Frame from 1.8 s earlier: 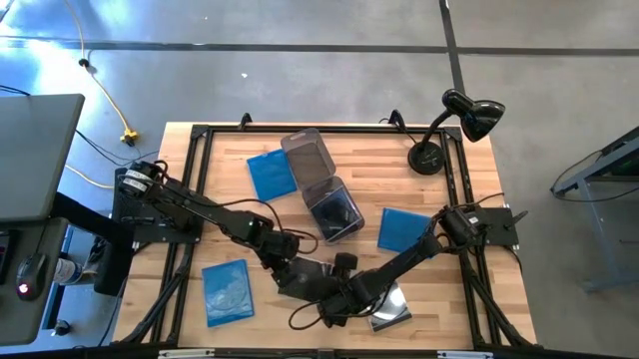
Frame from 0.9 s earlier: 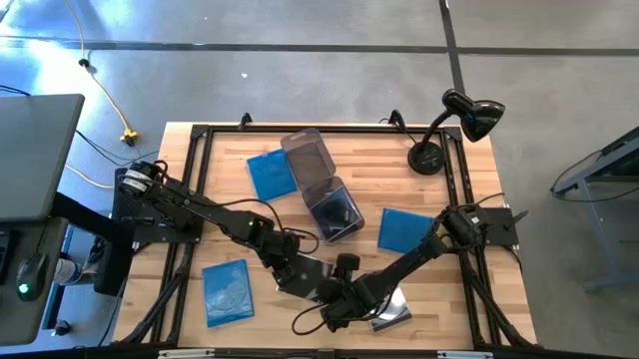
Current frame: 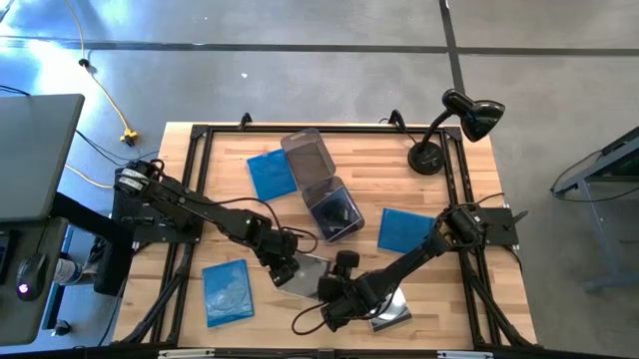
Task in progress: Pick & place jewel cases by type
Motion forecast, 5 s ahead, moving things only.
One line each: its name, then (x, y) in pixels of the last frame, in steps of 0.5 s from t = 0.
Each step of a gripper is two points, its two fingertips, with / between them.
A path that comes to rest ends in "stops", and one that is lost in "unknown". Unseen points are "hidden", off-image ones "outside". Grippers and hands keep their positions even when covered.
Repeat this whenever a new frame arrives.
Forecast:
black and clear jewel case: (304, 276) (308, 266) (321, 245) (364, 231) (389, 237) (400, 239) (396, 238) (396, 238) (402, 234) stops
robot's left gripper: (286, 265)/(290, 273) (286, 254)/(290, 264) (294, 220)/(298, 230) (326, 202)/(330, 212) (324, 200)/(328, 210) (330, 214)/(331, 225) stops
robot's right gripper: (323, 278)/(325, 267) (324, 269)/(327, 258) (325, 244)/(329, 233) (337, 222)/(343, 212) (343, 225)/(348, 215) (364, 249)/(366, 238) (379, 258)/(380, 243) (381, 259)/(382, 245) (380, 251)/(380, 237) (372, 248)/(372, 234) (370, 244)/(370, 231)

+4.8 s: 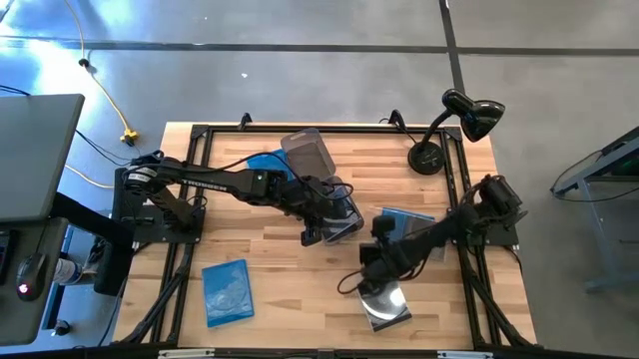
robot's left gripper: (332, 214)/(332, 225) (331, 214)/(332, 225) (331, 214)/(332, 225) (331, 214)/(332, 225) (335, 215)/(335, 227) (355, 184)/(355, 194) (378, 184)/(378, 193) (386, 200)/(383, 209) (385, 208)/(381, 217) (358, 203)/(354, 212) (341, 212)/(337, 223)
robot's right gripper: (370, 243)/(370, 229) (372, 242)/(372, 233) (373, 240)/(373, 236) (373, 240)/(372, 239) (378, 243)/(378, 242) (405, 242)/(406, 234) (416, 249)/(419, 237) (418, 249)/(424, 239) (416, 242)/(421, 232) (406, 233)/(410, 224) (400, 225)/(404, 216)

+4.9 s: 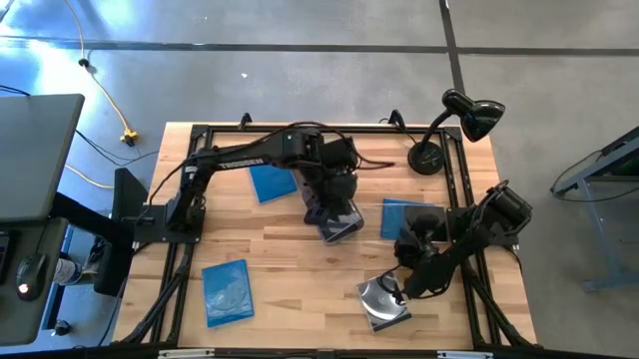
robot's left gripper: (343, 211)/(339, 221) (340, 210)/(336, 221) (341, 210)/(337, 221) (341, 210)/(337, 221) (341, 210)/(337, 221) (341, 210)/(337, 221) (341, 210)/(338, 220) (356, 176)/(357, 187) (376, 168)/(374, 177) (384, 188)/(383, 197) (348, 191)/(348, 200)
robot's right gripper: (401, 227)/(405, 218) (403, 223)/(404, 220) (406, 232)/(407, 228) (395, 258)/(396, 247) (396, 264)/(397, 249) (396, 252)/(398, 238) (393, 241)/(395, 231) (392, 242)/(394, 232) (393, 248)/(394, 238) stops

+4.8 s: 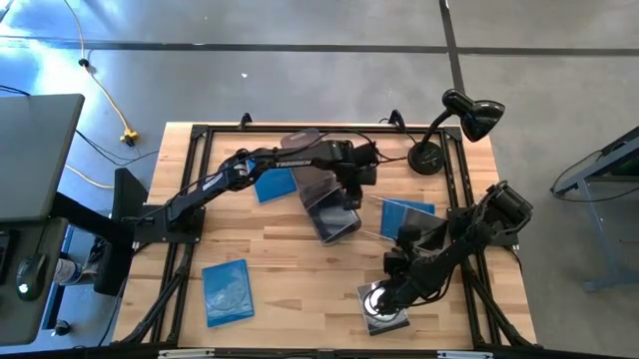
translucent gray plastic bin: (330, 211) (313, 218) stops
robot's left gripper: (361, 192)/(361, 201) (337, 192)/(338, 201) (381, 183)/(382, 192) (380, 182)/(381, 191) (374, 193)/(374, 202) (373, 211)/(372, 220) (373, 216)/(372, 225) (371, 220)/(370, 229) (371, 231)/(370, 239) (376, 220)/(376, 229) (367, 190)/(367, 198)

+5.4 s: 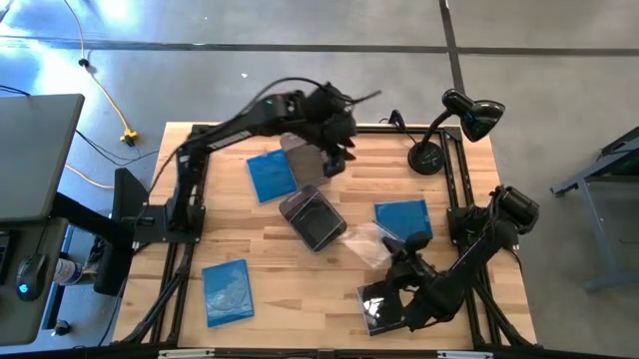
black and clear jewel case: (372, 244) (354, 215) (333, 191) (307, 188) (290, 188) (304, 202) (310, 213) (313, 220) stops
robot's left gripper: (355, 148)/(356, 159) (342, 127)/(344, 140) (315, 91)/(320, 104) (297, 87)/(303, 101) (293, 92)/(299, 105) (293, 96)/(298, 109) (294, 95)/(299, 109) (296, 99)/(301, 113) stops
robot's right gripper: (383, 238)/(383, 238) (366, 217)/(366, 217) (349, 181)/(349, 181) (322, 174)/(322, 174) (304, 191)/(304, 191) (315, 201)/(316, 200) (310, 217)/(313, 206) (312, 224)/(314, 212) (325, 209)/(326, 200) (329, 199)/(333, 191) (328, 205)/(331, 198)

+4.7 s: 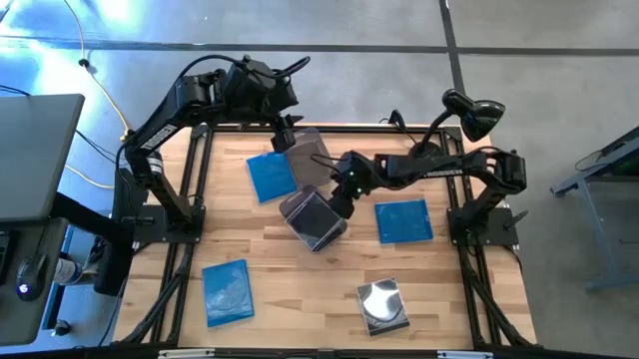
black and clear jewel case: (313, 220) (313, 220) (310, 225) (309, 228) (309, 229) (308, 230) (306, 231) (302, 234) (299, 236) stops
translucent gray plastic bin: (313, 218) (313, 218) (310, 223) (308, 225) (307, 226) (306, 226) (305, 227) (303, 230) (300, 232) (298, 234) (296, 234)
robot's right gripper: (328, 202)/(331, 195) (328, 206)/(331, 200) (325, 208)/(327, 202) (322, 215)/(324, 209) (326, 215)/(329, 210) (325, 218)/(328, 213) (319, 219)/(322, 215) (315, 220)/(317, 216) (315, 229)/(317, 224) (315, 227)/(316, 225) (313, 221)/(313, 220)

